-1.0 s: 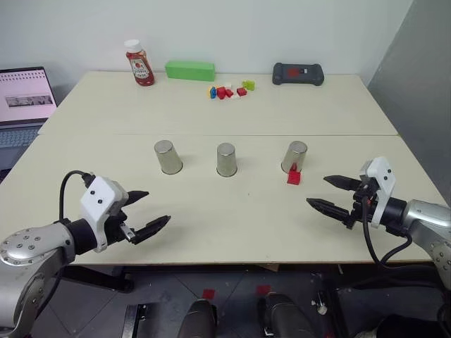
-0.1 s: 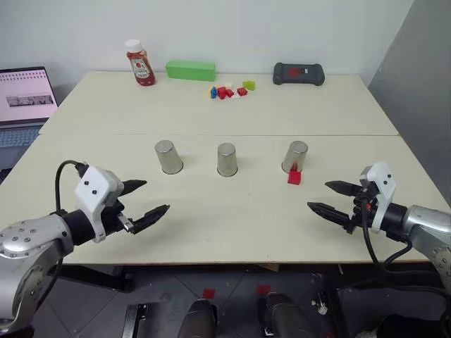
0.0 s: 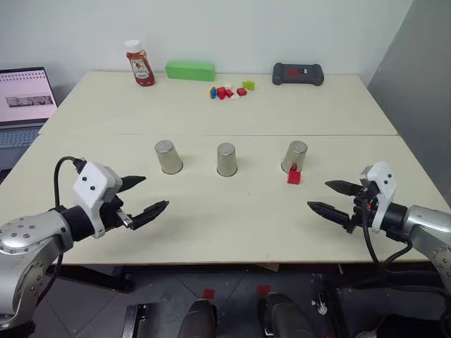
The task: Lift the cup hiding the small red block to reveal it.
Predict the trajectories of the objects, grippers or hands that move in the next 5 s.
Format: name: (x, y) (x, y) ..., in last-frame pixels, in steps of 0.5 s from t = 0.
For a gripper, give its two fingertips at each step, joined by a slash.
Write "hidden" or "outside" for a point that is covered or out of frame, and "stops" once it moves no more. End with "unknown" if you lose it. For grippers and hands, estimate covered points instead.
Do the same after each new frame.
steel cup: (295, 157) (296, 163) (297, 169) (297, 169) (271, 165) (245, 161) (230, 158) (230, 158) (230, 158) (230, 158) (231, 155)
steel cup: (226, 160) (226, 160) (226, 160) (226, 160) (251, 161) (276, 162) (291, 163) stops
left gripper: (146, 177)/(169, 201) (150, 178)/(172, 203) (155, 179)/(176, 205) (159, 180)/(178, 206) (158, 179)/(178, 205) (157, 178)/(178, 204) (169, 170)/(190, 193) (206, 155)/(225, 173) (221, 144)/(240, 160) (228, 143)/(246, 156) (232, 143)/(246, 151)
right gripper: (325, 183)/(307, 203) (326, 183)/(309, 203) (328, 182)/(310, 203) (329, 182)/(311, 203) (316, 179)/(298, 201) (302, 176)/(285, 200) (291, 176)/(276, 201) (286, 181)/(272, 208) (288, 181)/(273, 209) (286, 178)/(269, 206) (288, 176)/(270, 203)

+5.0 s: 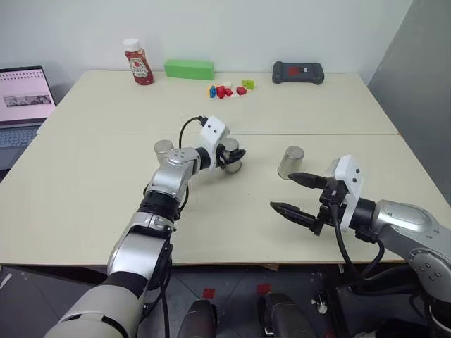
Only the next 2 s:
steel cup: (231, 155) (206, 141) (194, 153) (193, 156) (192, 159)
left gripper: (232, 143)/(246, 151) (208, 128)/(221, 136) (194, 134)/(209, 142) (192, 124)/(212, 134) (189, 115)/(214, 127)

